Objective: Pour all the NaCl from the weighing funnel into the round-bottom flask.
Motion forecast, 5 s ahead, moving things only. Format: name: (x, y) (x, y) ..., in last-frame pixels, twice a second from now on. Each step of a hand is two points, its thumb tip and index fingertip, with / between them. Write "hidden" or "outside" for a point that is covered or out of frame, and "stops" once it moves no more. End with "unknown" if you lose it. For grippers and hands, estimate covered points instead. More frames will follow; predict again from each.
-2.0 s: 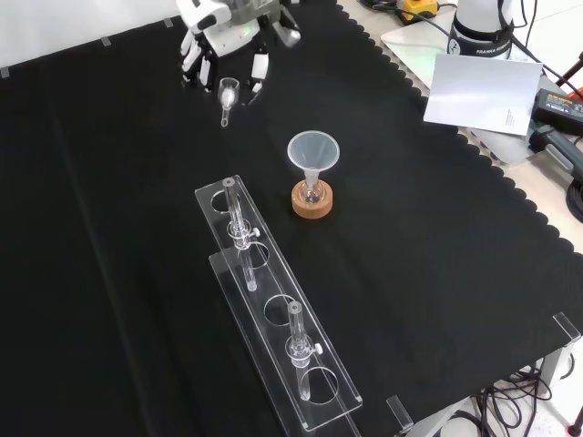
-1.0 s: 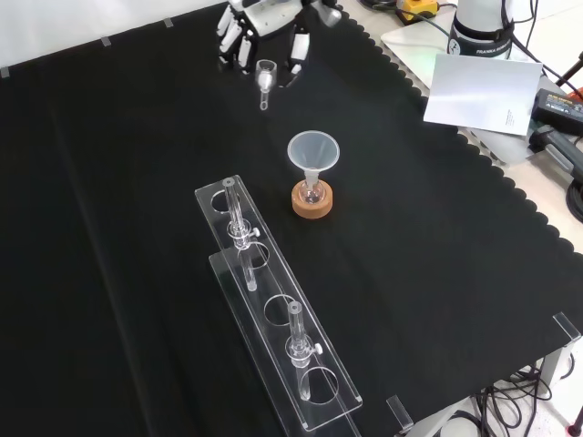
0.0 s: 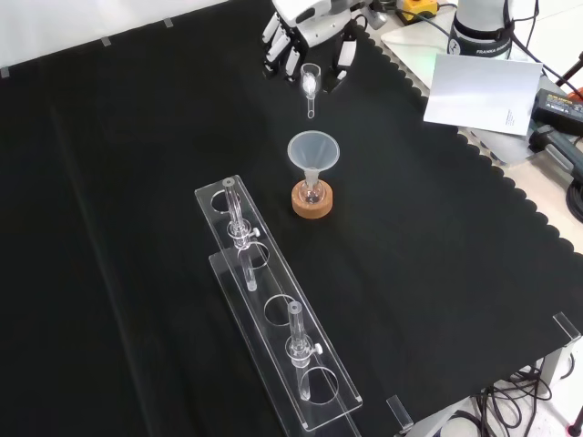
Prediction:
glass weighing funnel: (311, 86) (310, 92) (309, 97) (309, 100) (309, 102) (310, 102) (310, 102) (313, 105) (321, 87) (306, 96) (312, 107)
white five-fingered robot hand: (326, 90)/(294, 83) (326, 95)/(293, 89) (326, 100)/(292, 94) (327, 101)/(293, 97) (327, 102)/(293, 98) (327, 102)/(293, 99) (328, 103)/(294, 100) (332, 103)/(297, 101) (338, 87)/(303, 83) (324, 95)/(289, 90) (330, 105)/(296, 103)

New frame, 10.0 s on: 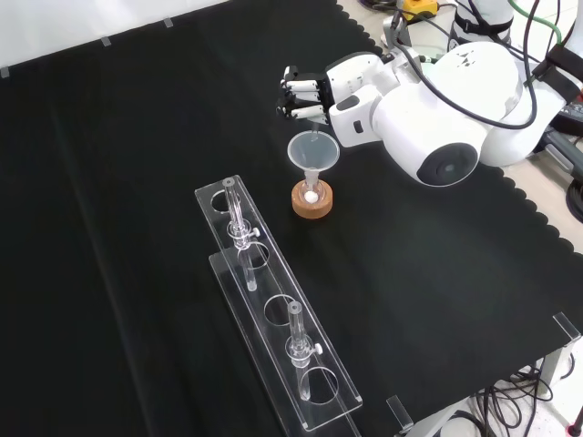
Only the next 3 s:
glass weighing funnel: (314, 117) (314, 116) (314, 114) (312, 110) (306, 96) (296, 77) (286, 58)
white five-fingered robot hand: (331, 107)/(299, 116) (331, 107)/(297, 113) (330, 107)/(295, 111) (329, 104)/(293, 106) (323, 93)/(287, 91) (313, 79)/(277, 71) (303, 65)/(268, 51)

